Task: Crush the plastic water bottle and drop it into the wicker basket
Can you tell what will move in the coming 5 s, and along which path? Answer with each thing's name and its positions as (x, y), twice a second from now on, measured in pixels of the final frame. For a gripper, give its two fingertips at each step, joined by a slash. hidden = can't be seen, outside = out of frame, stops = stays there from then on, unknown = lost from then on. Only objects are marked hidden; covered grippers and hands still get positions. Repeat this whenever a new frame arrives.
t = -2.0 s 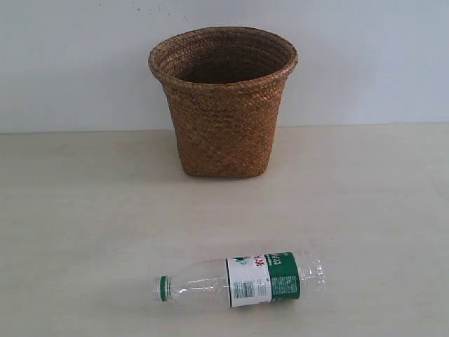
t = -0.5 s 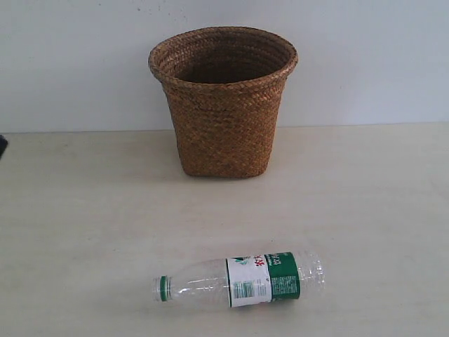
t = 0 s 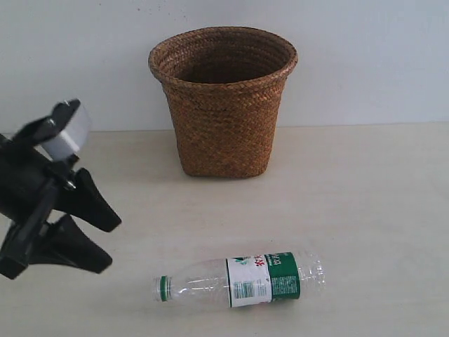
clear plastic water bottle: (241, 282) (241, 282) (241, 282) (241, 282) (243, 284) (243, 284) (243, 279) (239, 274) (236, 267) (233, 267) (231, 268)
robot's left gripper: (116, 229)/(106, 269) (159, 262)/(148, 316) (173, 263)/(168, 314) (176, 284)/(173, 308) (176, 284)/(173, 308) (176, 284)/(173, 308) (176, 279)/(173, 303) (173, 273)/(171, 296) (172, 270)/(170, 293) (170, 266)/(168, 288) (171, 263)/(170, 286)
robot's right gripper: outside outside outside outside outside outside (351, 187)/(351, 187) (298, 257)/(298, 257) (285, 255)/(285, 255) (275, 270)/(275, 270) (272, 284)/(272, 284)

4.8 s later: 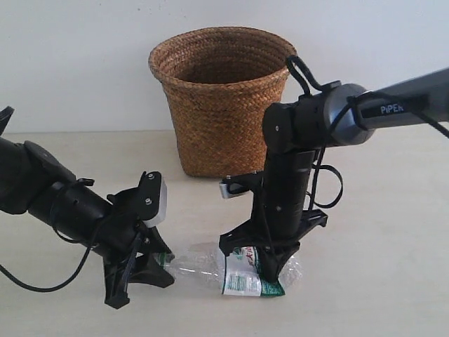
clear plastic water bottle: (230, 268) (232, 267) (233, 267) (232, 271) (230, 273) (232, 269) (233, 266) (233, 260) (237, 208) (225, 74) (218, 28)
robot's left gripper: (171, 263)/(170, 285) (171, 263)/(170, 285) (171, 267)/(169, 289) (169, 269)/(168, 292) (168, 271)/(166, 294) (169, 270)/(168, 292) (169, 270)/(168, 292) (170, 263)/(169, 286) (171, 230)/(172, 252) (152, 125)/(166, 139) outside
robot's right gripper: (272, 284)/(272, 284) (268, 267)/(268, 267) (253, 226)/(253, 226) (230, 267)/(230, 267) (224, 286)/(224, 286) (248, 206)/(248, 206) (433, 164)/(433, 164) outside outside stops

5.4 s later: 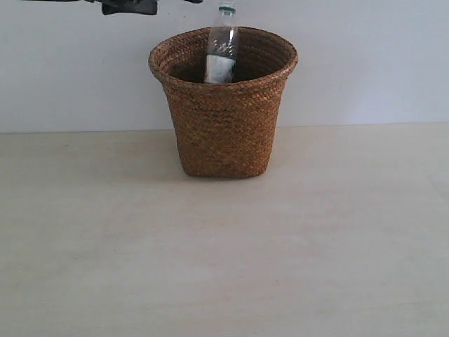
robot's left gripper: (159, 4)/outside outside outside outside outside outside outside outside stops

